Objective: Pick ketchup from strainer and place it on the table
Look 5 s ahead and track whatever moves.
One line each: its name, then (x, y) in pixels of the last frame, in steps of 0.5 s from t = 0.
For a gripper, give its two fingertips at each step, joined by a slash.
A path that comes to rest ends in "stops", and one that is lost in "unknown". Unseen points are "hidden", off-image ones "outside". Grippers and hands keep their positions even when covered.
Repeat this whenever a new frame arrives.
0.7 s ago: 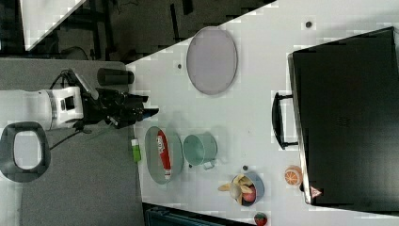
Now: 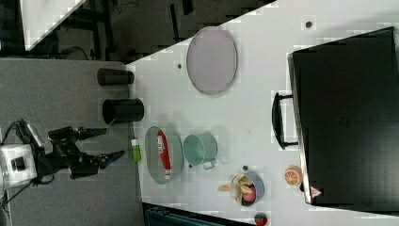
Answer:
red ketchup bottle: (164, 153) (164, 153) (164, 153) (164, 153) (164, 153) (164, 152) (161, 154) (150, 153) (132, 147) (134, 139) (169, 130)
black robot gripper: (107, 131)/(125, 152) (113, 139)/(128, 149) (128, 146)/(140, 150) (146, 152)/(155, 153) (160, 156)/(165, 154) (164, 154)/(168, 153) (164, 156)/(168, 155) (153, 156)/(159, 155) (136, 149)/(142, 148) (138, 142)/(144, 141) (174, 134)/(180, 132)

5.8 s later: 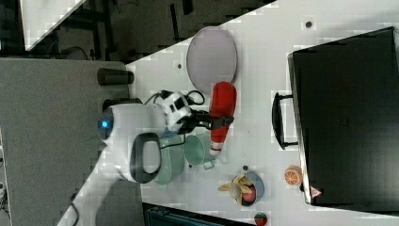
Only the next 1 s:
red ketchup bottle: (221, 115) (228, 122) (235, 128)
black robot gripper: (230, 122)/(234, 119) (234, 126)/(238, 123) (238, 130)/(242, 128)

